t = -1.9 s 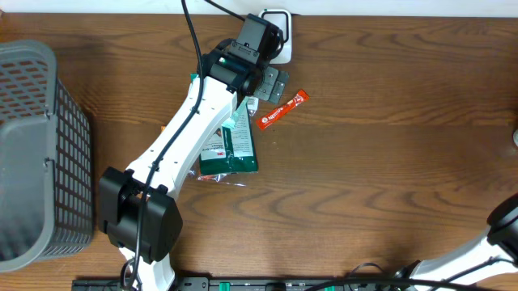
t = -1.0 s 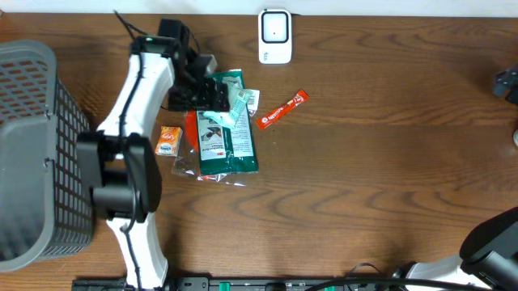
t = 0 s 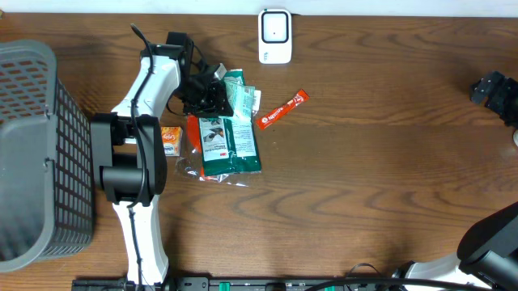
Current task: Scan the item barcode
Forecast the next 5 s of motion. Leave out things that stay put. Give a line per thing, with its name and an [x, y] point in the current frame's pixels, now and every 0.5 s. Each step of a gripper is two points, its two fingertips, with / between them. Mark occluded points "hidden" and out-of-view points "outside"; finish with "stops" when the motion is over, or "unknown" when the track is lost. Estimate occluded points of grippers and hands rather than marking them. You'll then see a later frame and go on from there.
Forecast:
mint green wipes packet: [236, 101] [238, 99] [249, 94] [254, 93] [254, 93] [254, 93] [255, 93] [261, 94] [263, 94] [267, 93] [269, 93]
robot's left gripper: [224, 115]/[232, 114] [228, 112]/[228, 112] [238, 102]/[239, 102] [232, 103]/[247, 98] [234, 96]/[251, 89] [241, 101]/[261, 93] [239, 104]/[258, 96] [250, 105]/[265, 97] [256, 107]/[271, 97] [263, 109]/[271, 104] [259, 111]/[274, 101]

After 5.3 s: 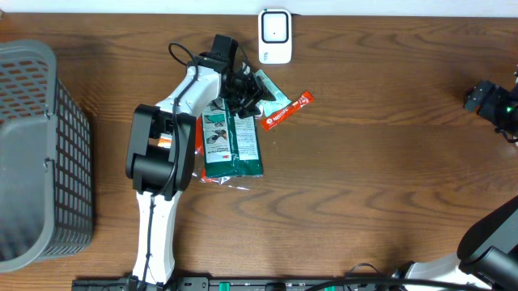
mint green wipes packet: [270, 93] [276, 91] [281, 89] [283, 85] [267, 84] [263, 77] [264, 82] [268, 97] [270, 103] [272, 98] [274, 94]
robot's left gripper: [261, 111]/[275, 100] [275, 107]/[278, 104] [280, 105]/[281, 105] [289, 102]/[290, 101] [255, 110]/[256, 110] [256, 90]/[257, 90] [263, 112]/[264, 112] [264, 133]/[265, 134] stops
robot's right gripper: [468, 93]/[503, 112] [468, 93]/[503, 112] [467, 93]/[503, 112] [468, 94]/[504, 113] [467, 97]/[503, 117] [458, 109]/[493, 128] stops

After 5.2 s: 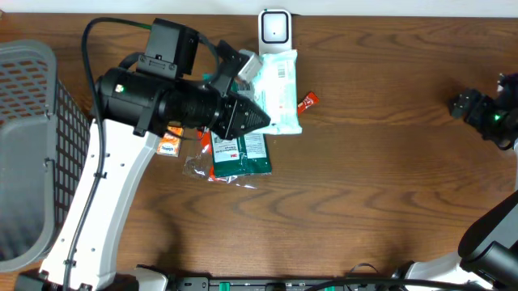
mint green wipes packet: [274, 92] [260, 60] [245, 28] [252, 17] [254, 19] [256, 26] [261, 30] [264, 32] [261, 35] [256, 29] [257, 24]
robot's left gripper: [267, 119]/[268, 119] [275, 94]/[276, 95] [235, 57]/[236, 57] [245, 45]/[246, 45] [234, 24]/[235, 25] [236, 37]/[236, 38] [240, 35]/[241, 36] [249, 33]/[249, 34] [240, 36]/[241, 37] [236, 33]/[236, 34] [239, 26]/[239, 26]
robot's right gripper: [445, 98]/[474, 116] [430, 82]/[437, 94] [429, 85]/[440, 99] [431, 91]/[450, 107] [435, 93]/[458, 109] [445, 91]/[474, 104] [426, 111]/[452, 125] [427, 109]/[452, 122] stops

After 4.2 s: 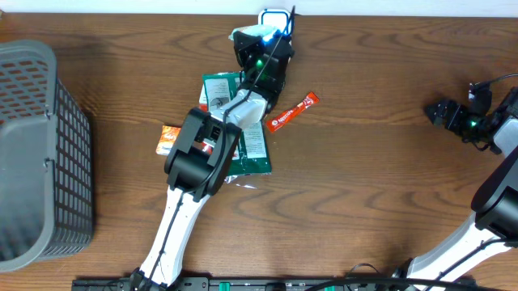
mint green wipes packet: [255, 32] [256, 27] [277, 33] [326, 54] [344, 72] [367, 82] [364, 75] [351, 71] [362, 79] [354, 75] [355, 76]
robot's left gripper: [235, 34]/[235, 35] [237, 33]/[237, 34] [252, 26]/[252, 27] [318, 57]/[318, 58] [322, 88]/[322, 88] [354, 102]/[355, 102] [349, 85]/[350, 86] [352, 97]/[353, 97] [361, 104]/[362, 105] [351, 98]/[352, 98] [351, 98]/[352, 98]
robot's right gripper: [427, 109]/[452, 121] [427, 109]/[452, 121] [427, 109]/[452, 121] [425, 108]/[450, 120] [424, 109]/[450, 120] [420, 110]/[444, 121] [411, 101]/[420, 110] [394, 85]/[401, 86] [374, 77]/[380, 75] [385, 66]/[388, 62] [384, 68]/[383, 64]

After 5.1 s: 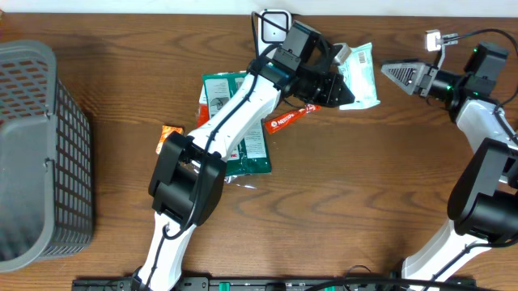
mint green wipes packet: [356, 77] [363, 82] [364, 80] [365, 79] [386, 75] [445, 78] [462, 106] [487, 121] [516, 120] hidden hidden
robot's left gripper: [353, 100]/[354, 100] [358, 104]/[359, 104] [360, 101]/[361, 101] [360, 99]/[362, 100] [350, 95]/[368, 99] [318, 108]/[343, 113] [308, 107]/[334, 112] [303, 105]/[329, 111] [224, 51]/[252, 56] [162, 52]/[192, 53] [167, 60]/[197, 63]
robot's right gripper: [381, 68]/[380, 65] [373, 68]/[372, 65] [373, 68]/[372, 66] [372, 68]/[372, 68] [384, 65]/[384, 65] [464, 70]/[464, 70] [469, 113]/[469, 113] [499, 118]/[500, 119] outside outside outside

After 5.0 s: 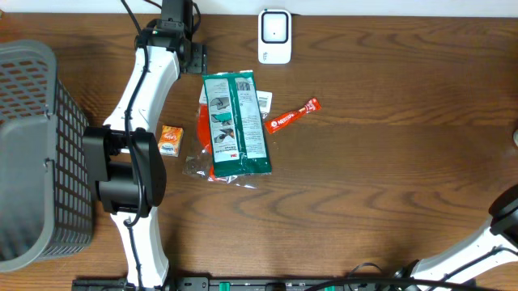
small white bottle: [516, 137] [516, 137] [516, 130] [515, 126] stops
robot's left gripper: [167, 60]/[197, 63] [171, 76]/[201, 79] [167, 88]/[197, 92] [162, 90]/[193, 94] [155, 82]/[188, 87] [161, 126]/[191, 125] [161, 138]/[192, 137] [149, 147]/[180, 143] [152, 146]/[182, 142] [161, 141]/[179, 139] [163, 144]/[180, 141]
robot's right gripper: outside outside outside outside outside outside [503, 71]/outside [492, 70]/outside [485, 67]/outside stops

